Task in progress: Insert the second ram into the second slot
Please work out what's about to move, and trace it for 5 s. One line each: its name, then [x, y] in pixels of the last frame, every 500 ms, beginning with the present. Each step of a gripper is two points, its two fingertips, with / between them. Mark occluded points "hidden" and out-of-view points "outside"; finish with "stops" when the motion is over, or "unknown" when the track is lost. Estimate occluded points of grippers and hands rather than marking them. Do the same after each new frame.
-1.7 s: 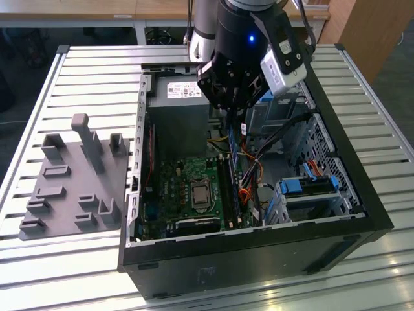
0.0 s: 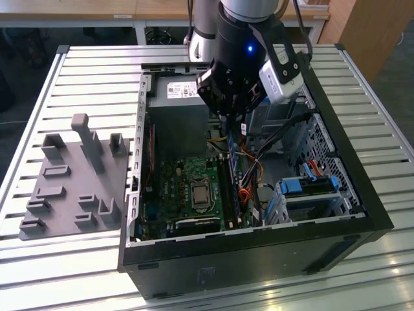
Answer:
blue RAM stick: [232, 151] [232, 152] [232, 154] [232, 155] [231, 156] [231, 157] [231, 158] [231, 159] [231, 160] [230, 162] [230, 164]
black robot gripper: [229, 143]/[234, 143] [229, 144]/[233, 144] [228, 145]/[233, 145] [228, 146]/[233, 146] [228, 148]/[233, 148] [228, 149]/[233, 149] [228, 150]/[232, 150] [228, 151]/[232, 151] [227, 153]/[232, 153] [227, 154]/[232, 154] [227, 156]/[232, 156]

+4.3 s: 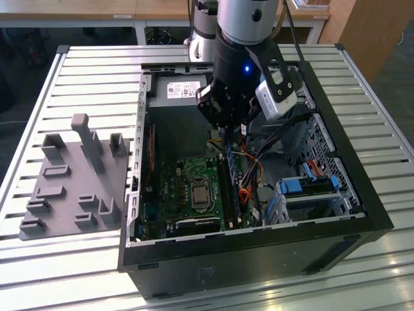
blue RAM stick: [230, 161] [230, 163] [230, 165] [230, 168] [229, 170] [229, 171] [229, 172] stops
black robot gripper: [227, 154]/[232, 154] [227, 155]/[232, 155] [227, 158]/[231, 158] [226, 161]/[231, 161] [226, 163]/[231, 163] [226, 164]/[230, 164] [226, 165]/[230, 165] stops

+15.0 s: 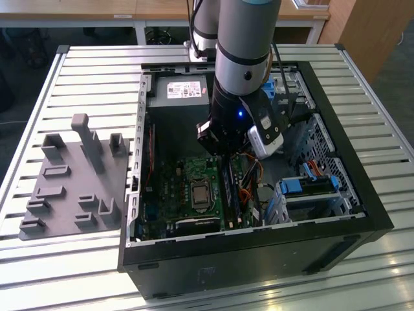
blue RAM stick: [228, 184] [228, 185] [228, 187] [227, 188] [227, 190] [227, 191] [226, 193] stops
black robot gripper: [225, 178]/[229, 178] [225, 180]/[229, 180] [225, 182]/[229, 182] [225, 183]/[229, 183] [224, 185]/[228, 185] [224, 186]/[228, 186] [224, 187]/[228, 187] stops

